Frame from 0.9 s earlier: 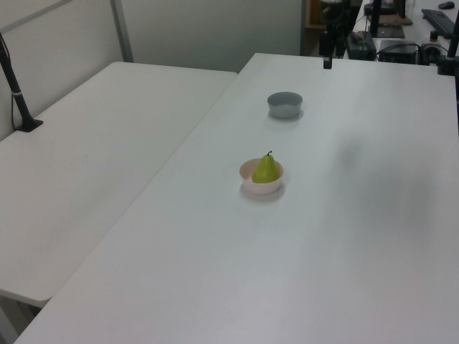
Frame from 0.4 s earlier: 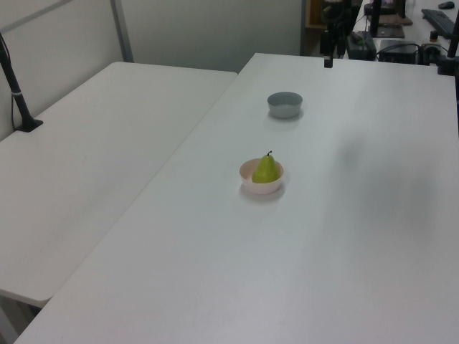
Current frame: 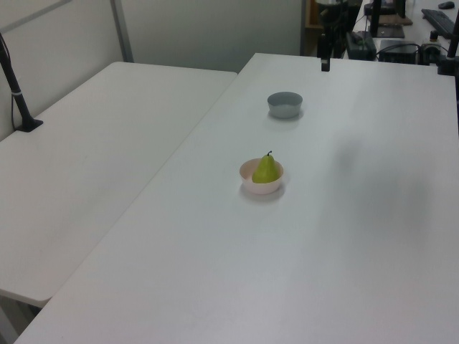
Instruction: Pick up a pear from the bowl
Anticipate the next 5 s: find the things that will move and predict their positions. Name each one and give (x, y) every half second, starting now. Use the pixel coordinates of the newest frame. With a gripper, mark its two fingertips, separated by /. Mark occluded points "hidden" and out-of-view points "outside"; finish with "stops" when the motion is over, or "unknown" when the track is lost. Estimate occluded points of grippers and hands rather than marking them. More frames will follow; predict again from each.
green pear: (266, 172) (266, 172) (266, 172) (266, 172) (265, 172) (263, 170) (264, 144) (281, 110) (296, 109) (297, 124) (297, 130)
gripper: (337, 59)/(326, 71) (308, 87)/(300, 101) (286, 124)/(280, 142) (274, 158)/(268, 178) (271, 166)/(266, 185) (269, 167)/(263, 182) (263, 138)/(255, 152) (288, 102)/(280, 114) (305, 98)/(297, 108) (302, 119)/(295, 131) (303, 117)/(294, 132)

